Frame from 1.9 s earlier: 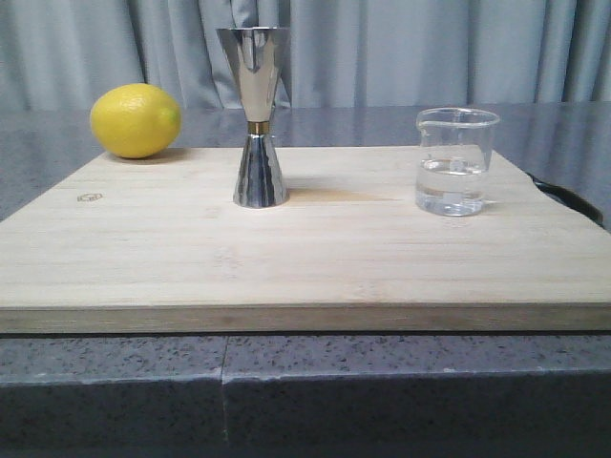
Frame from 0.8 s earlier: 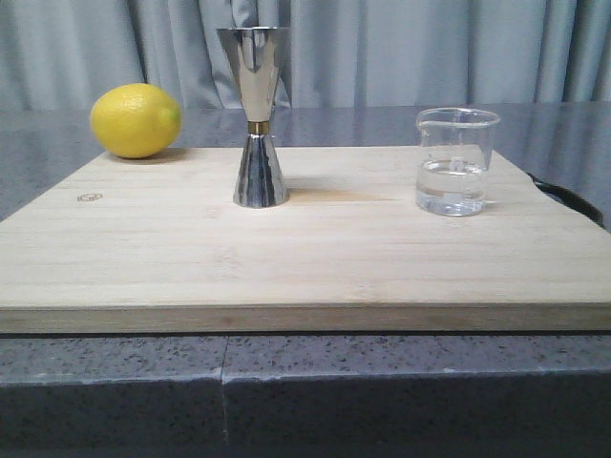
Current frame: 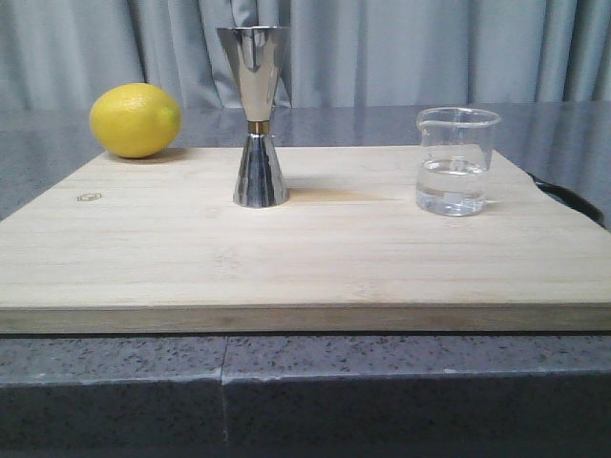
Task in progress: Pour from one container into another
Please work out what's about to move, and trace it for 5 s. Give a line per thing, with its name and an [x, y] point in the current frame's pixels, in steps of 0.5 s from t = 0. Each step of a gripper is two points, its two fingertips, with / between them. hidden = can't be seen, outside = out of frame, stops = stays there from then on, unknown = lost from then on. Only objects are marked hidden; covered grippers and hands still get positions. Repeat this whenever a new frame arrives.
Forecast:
steel double-cone jigger: [256, 116] [256, 116] [256, 116] [256, 116] [256, 116] [257, 116] [258, 115] [259, 115] [260, 99] [266, 62] [269, 48]
robot's left gripper: outside outside outside outside [179, 53]/[250, 49] [223, 120]/[291, 121] [258, 125]/[324, 127] [276, 125]/[304, 126] [282, 118]/[297, 118] [294, 50]/[310, 49] [294, 48]/[310, 46]
robot's right gripper: outside outside outside outside outside outside outside outside outside [579, 77]/outside [512, 95]/[570, 90]

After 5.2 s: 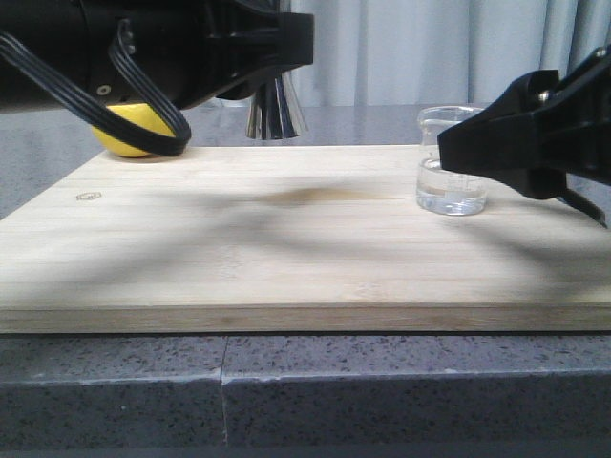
steel double-cone jigger: [269, 49] [269, 50] [269, 51] [269, 51] [269, 55] [271, 61] [278, 73] [284, 82] stops
small clear glass beaker: [455, 161] [453, 160] [450, 160] [451, 159] [453, 150] [455, 140] hidden hidden hidden hidden hidden
robot's left gripper: [294, 48]/[310, 46] [294, 49]/[310, 47] [294, 51]/[310, 49] [294, 51]/[310, 49] [294, 51]/[310, 49] [294, 61]/[310, 60] [310, 82]/[326, 81] [314, 84]/[329, 83] stops
robot's right gripper: [499, 86]/[556, 81] [477, 92]/[532, 86] [461, 114]/[514, 106] [462, 113]/[515, 105] [462, 120]/[506, 113] [461, 92]/[504, 86] outside outside outside outside outside

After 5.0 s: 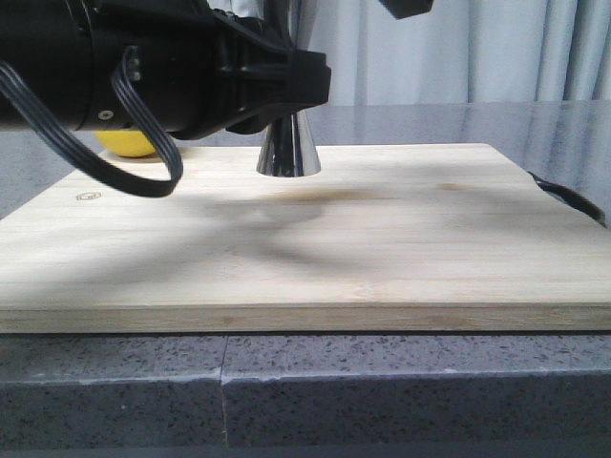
steel double-cone jigger: [284, 85] [284, 91] [284, 91] [284, 92] [284, 92] [284, 93] [284, 93] [285, 95] stops
robot's left gripper: [314, 86]/[329, 85] [313, 93]/[328, 93] [313, 93]/[328, 93] [313, 94]/[328, 94] [313, 95]/[328, 94] [312, 95]/[328, 95] [313, 95]/[328, 95] [312, 99]/[327, 99] stops

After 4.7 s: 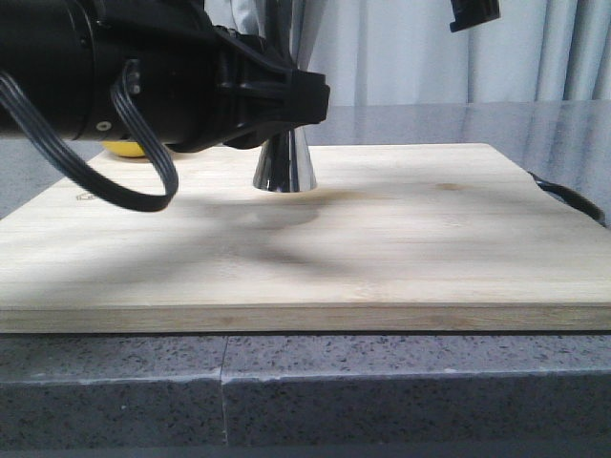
steel double-cone jigger: [285, 99] [285, 99] [285, 99] [285, 99] [285, 99] [285, 99] [285, 99] [284, 95] [282, 88] [267, 73] [207, 75]
small clear glass beaker: hidden hidden hidden hidden hidden [444, 118] [443, 131] [443, 135] stops
robot's left gripper: [313, 102]/[328, 102] [313, 102]/[328, 102] [313, 102]/[328, 102] [313, 102]/[328, 102] [313, 102]/[328, 102] [313, 102]/[328, 102] [313, 102]/[328, 102] [313, 102]/[328, 102] [313, 102]/[328, 102] [301, 83]/[316, 83] [230, 45]/[244, 44]
robot's right gripper: outside outside outside outside [487, 40]/[516, 35] [469, 89]/[496, 80] [465, 109]/[492, 98] [467, 110]/[494, 100] [463, 80]/[511, 70] outside outside

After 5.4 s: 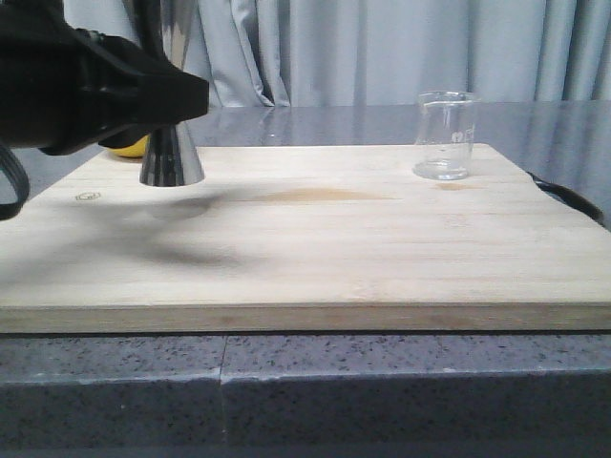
steel double-cone jigger: [164, 94] [133, 90] [147, 116] [154, 117] [157, 117] [159, 117] stops
robot's left gripper: [194, 93]/[207, 93] [163, 97]/[176, 97] [174, 123]/[187, 123] [185, 125]/[197, 126] [185, 125]/[198, 125] [191, 126]/[203, 127] [191, 126]/[204, 127] [191, 126]/[204, 127] [193, 125]/[206, 127] [194, 125]/[208, 127] [192, 126]/[214, 129]

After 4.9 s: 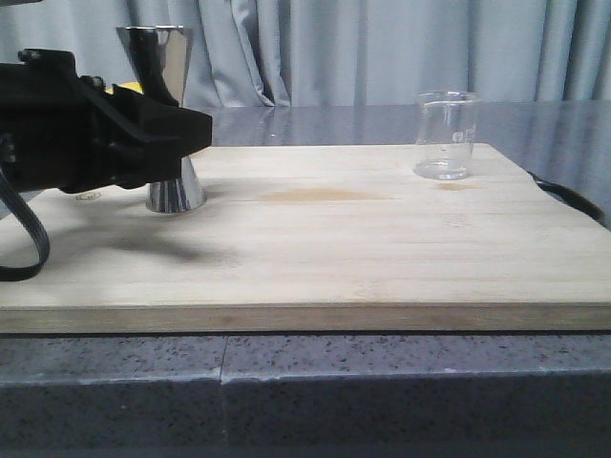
robot's left gripper: [193, 125]/[212, 128] [185, 125]/[223, 130] [179, 138]/[226, 144] [134, 117]/[185, 119] outside outside outside outside outside outside outside

